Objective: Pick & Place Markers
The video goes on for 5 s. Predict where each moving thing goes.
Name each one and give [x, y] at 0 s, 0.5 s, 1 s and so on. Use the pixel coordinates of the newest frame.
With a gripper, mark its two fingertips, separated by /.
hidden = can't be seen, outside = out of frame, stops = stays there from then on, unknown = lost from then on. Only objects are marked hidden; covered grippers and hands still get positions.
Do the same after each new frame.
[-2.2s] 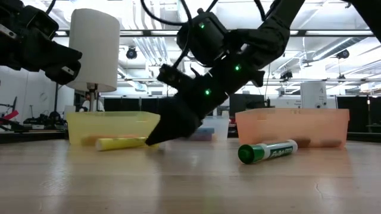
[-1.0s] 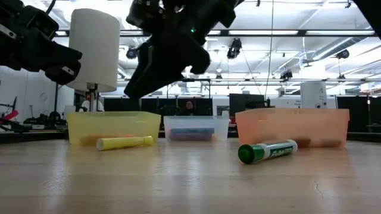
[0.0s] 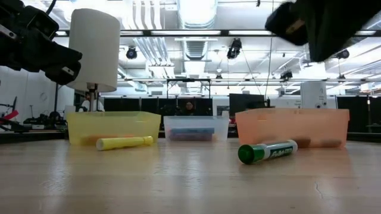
yellow highlighter: [124, 143] [124, 143] [124, 143] [124, 143] [124, 143] [124, 143] [124, 143] [147, 133] [184, 99] [201, 76] [195, 85]
robot's left gripper: [76, 61]/[76, 61] [78, 59]/[78, 59] [88, 32]/[87, 32] [112, 60]/[112, 44] [120, 99]/[131, 89] [114, 118]/[126, 117] [111, 131]/[123, 135] [124, 141]/[127, 141] [178, 93]/[181, 91] [188, 74]/[191, 73] [180, 87]/[183, 87]
robot's right gripper: [318, 69]/[318, 69] outside outside [338, 17]/[338, 17] [341, 39]/[341, 39] stops

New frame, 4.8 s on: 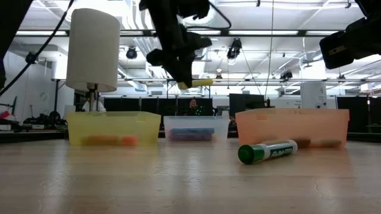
robot's left gripper: [183, 83]/[186, 83] [183, 88]/[186, 87] [181, 88]/[189, 86] [183, 88]/[187, 87] [196, 88]/[196, 88] [155, 36]/[155, 35] [112, 28]/[112, 28] [91, 34]/[91, 34] [83, 32]/[83, 32] stops
robot's right gripper: [342, 40]/[342, 40] [342, 40]/[342, 40] [342, 40]/[342, 40] [342, 40]/[342, 40] [342, 40]/[342, 40] [342, 40]/[342, 40] [342, 40]/[342, 40] outside [308, 9]/[308, 9] [376, 82]/[376, 82] outside

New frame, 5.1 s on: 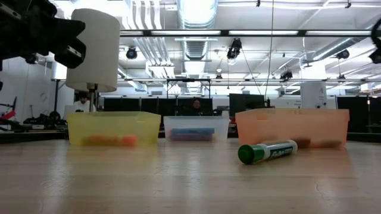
green Expo marker: [268, 151] [268, 151] [268, 151] [268, 151] [268, 151] [268, 151] [268, 151] [268, 151] [268, 151] [269, 151] [264, 136]
pink marker: hidden hidden hidden hidden [363, 106] [321, 90] [301, 95] [300, 123] [298, 142] [298, 142] hidden
robot's right gripper: outside outside outside outside outside [306, 79]/[308, 82] [296, 99]/[298, 99] [295, 107]/[305, 108] [244, 54]/[243, 63] [271, 126]/[251, 128] [289, 173]/[278, 170]

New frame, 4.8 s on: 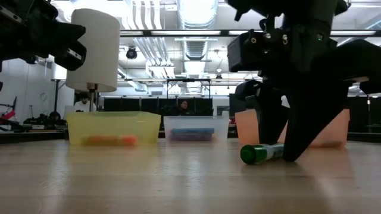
green Expo marker: [270, 152] [256, 112] [247, 76] [254, 60] [239, 60] [205, 84] [200, 101] [200, 103] [178, 79] [154, 78] [134, 122]
robot's right gripper: [289, 167]/[267, 160] [257, 142]/[253, 141] [242, 75]/[241, 74] [271, 62]/[271, 61] [228, 61]/[229, 60] [200, 83]/[200, 82] [196, 105]/[197, 104] [195, 104]/[196, 103] [186, 96]/[187, 96] [146, 62]/[147, 64] [126, 78]/[130, 85]

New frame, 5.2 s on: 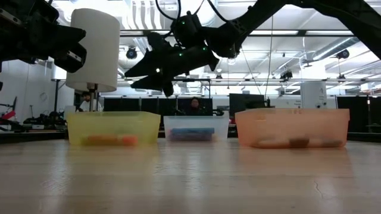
pink marker: [298, 142] [298, 142] [298, 142] [298, 142] [292, 135] [250, 105] [171, 69] [135, 86] [123, 113] [111, 139] [111, 139]
robot's left gripper: [83, 40]/[83, 40] [83, 41]/[83, 41] [83, 43]/[83, 43] [83, 43]/[83, 43] [83, 43]/[83, 43] [83, 43]/[83, 43] [83, 43]/[83, 43] [83, 46]/[83, 46] [83, 48]/[83, 48] [83, 52]/[83, 52] [83, 52]/[83, 52]
robot's right gripper: [125, 74]/[130, 84] [205, 67]/[203, 75] [267, 86]/[262, 89] [293, 122]/[286, 122] [300, 137]/[295, 137] [255, 99]/[254, 99] [163, 57]/[163, 58] [125, 81]/[126, 82] [137, 82]/[141, 86] [186, 55]/[186, 56] [253, 52]/[253, 52]

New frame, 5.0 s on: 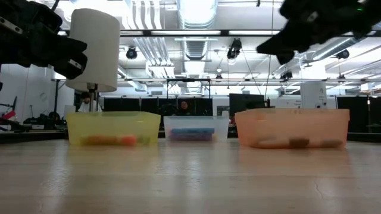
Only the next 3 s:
robot's right gripper: [253, 52]/[253, 52] [280, 62]/[280, 62] [293, 97]/[293, 97] [298, 71]/[298, 71] [300, 55]/[300, 55] stops

